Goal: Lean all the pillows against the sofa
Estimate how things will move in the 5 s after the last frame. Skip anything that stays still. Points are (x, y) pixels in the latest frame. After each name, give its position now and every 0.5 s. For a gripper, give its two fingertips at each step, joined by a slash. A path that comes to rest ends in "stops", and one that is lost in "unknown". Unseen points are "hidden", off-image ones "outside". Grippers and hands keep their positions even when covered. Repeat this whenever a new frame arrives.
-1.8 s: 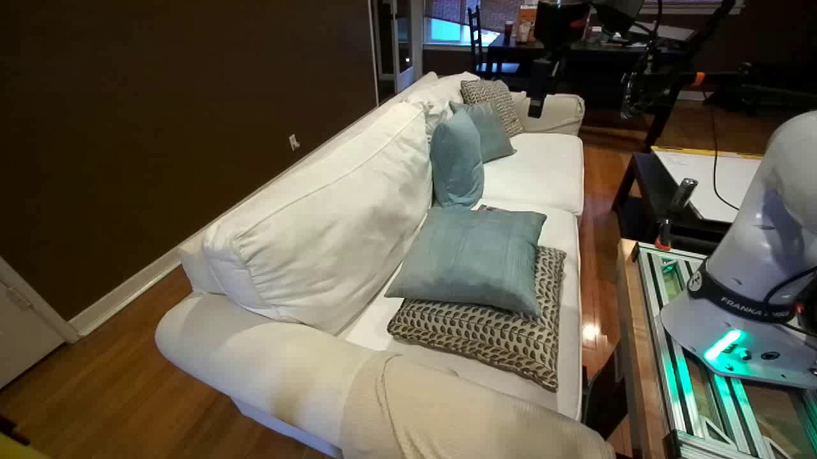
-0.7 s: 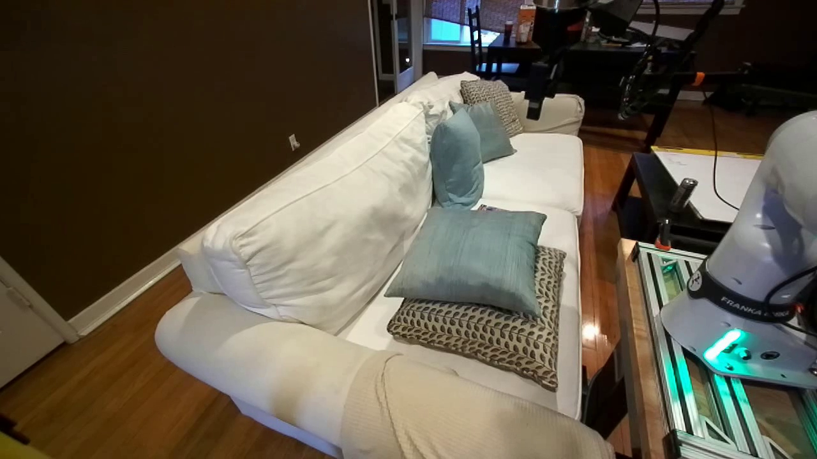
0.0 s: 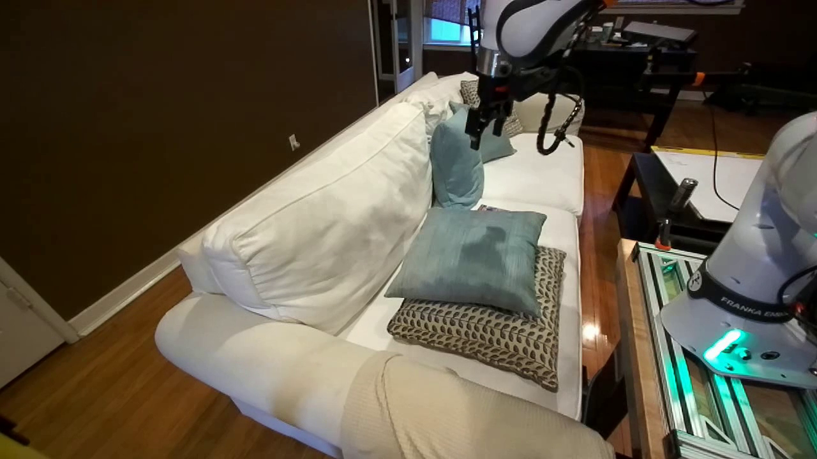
gripper: (496, 135)/(476, 148) (472, 155)/(451, 168) (469, 155)/(447, 167) (459, 169)/(436, 179) (452, 187)/(431, 198) (451, 198)/(432, 210) (444, 202)/(423, 211) (437, 214)/(415, 221) (433, 219)/(423, 223) (432, 216)/(431, 216) (437, 194)/(436, 194)

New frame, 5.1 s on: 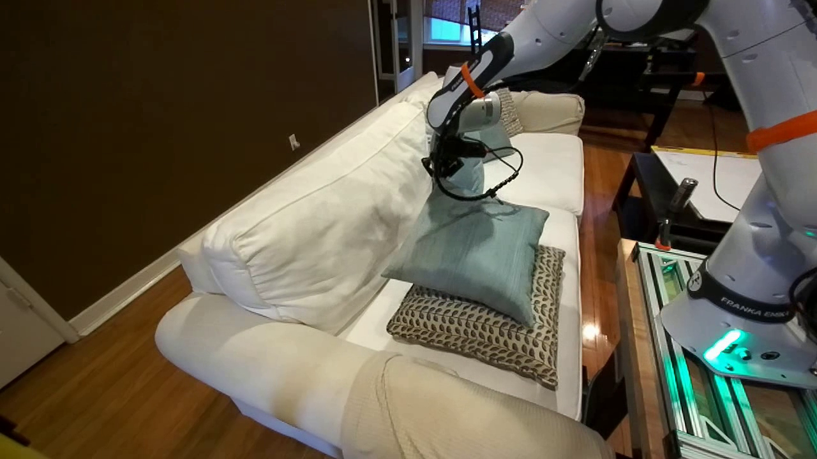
teal pillow: (471, 249) (464, 224) (460, 198) (454, 169) (446, 172) (438, 183) (429, 194) stops
gripper: (439, 186)/(437, 186) (441, 153)/(439, 154) (445, 121)/(443, 122) (455, 86)/(454, 86) (458, 70)/(457, 71) (458, 69)/(457, 69) (460, 68)/(456, 69) (462, 91)/(445, 96) (447, 117)/(423, 125) (438, 144)/(415, 152) (430, 164)/(407, 173)

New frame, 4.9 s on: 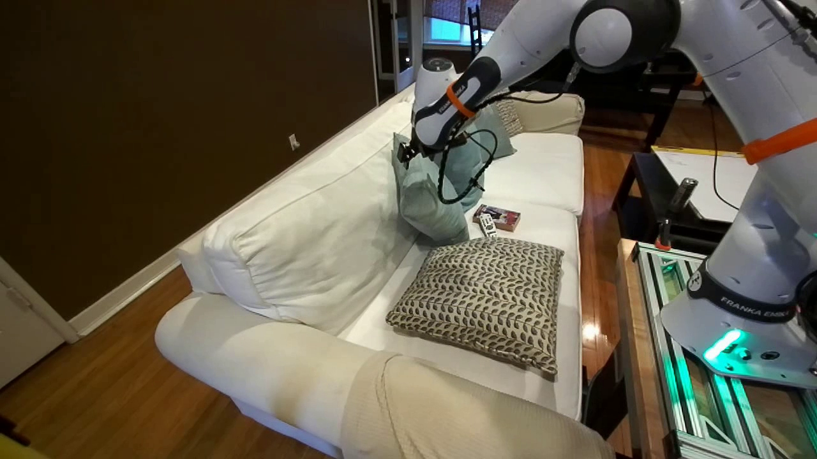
teal pillow: (429, 195) (429, 197) (430, 196) (442, 191) stops
gripper: (431, 158)/(408, 166) (428, 176)/(405, 185) (425, 179)/(411, 184) (442, 167)/(438, 168) (461, 156)/(458, 156) (462, 156)/(459, 156) (463, 161)/(453, 160) (455, 151)/(433, 146) (443, 137)/(417, 135) (460, 127)/(432, 130) (471, 130)/(442, 136)

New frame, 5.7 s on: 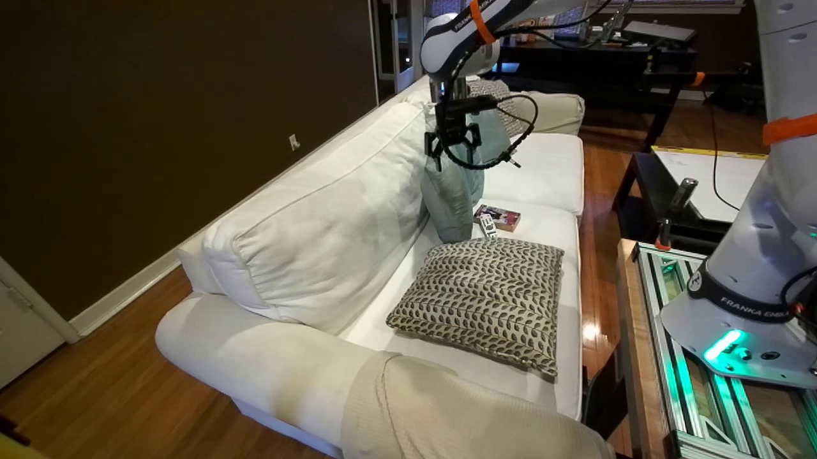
gripper: (470, 163)/(442, 171) (469, 213)/(442, 224) (456, 234)/(431, 245) (465, 239)/(441, 249) (467, 240)/(443, 250) (462, 246)/(439, 256) (457, 255)/(442, 262) (452, 259)/(450, 260) (452, 256)/(450, 257) (449, 249)/(446, 250) (446, 246)/(443, 247)

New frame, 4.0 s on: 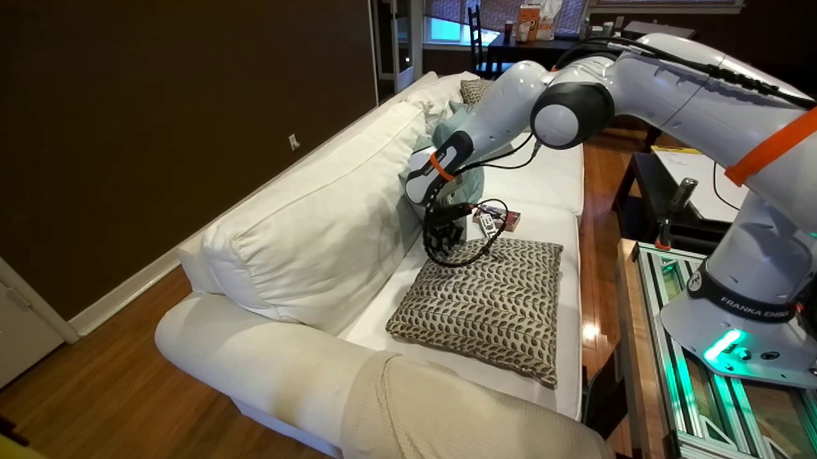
brown leaf-patterned pillow: (481, 306) (480, 306) (478, 307) (475, 306) (469, 300) (455, 292) (441, 284) (429, 277) (418, 271) (409, 266) (399, 258)
gripper: (452, 256)/(450, 257) (449, 249)/(446, 250) (446, 246)/(443, 247) (438, 246)/(435, 247) (439, 237)/(436, 238) (432, 225)/(429, 225) (422, 211)/(419, 210) (419, 199)/(416, 198) (417, 204)/(415, 203) (408, 202)/(406, 201) (405, 191)/(403, 189)

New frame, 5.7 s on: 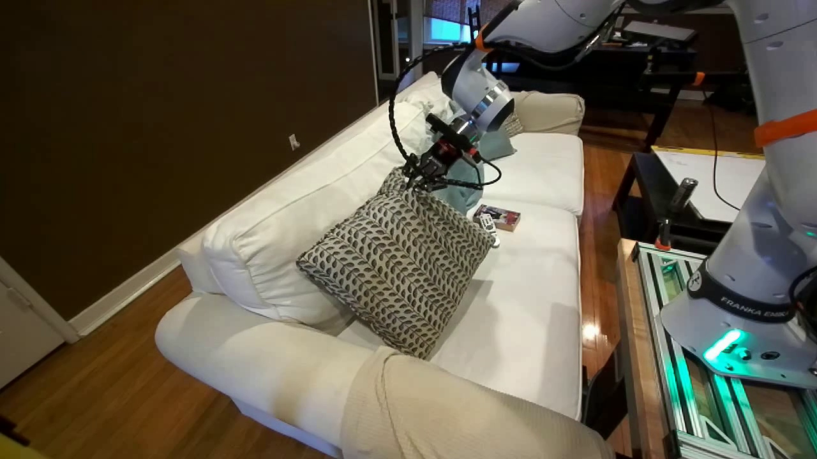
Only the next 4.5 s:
gripper: (408, 197)/(406, 195) (399, 195)/(397, 193) (402, 188)/(393, 178) (418, 160)/(395, 138) (439, 152)/(410, 136) (450, 148)/(420, 141) (455, 133)/(427, 128) (466, 120)/(438, 114) (476, 109)/(449, 103) (484, 104)/(457, 96)

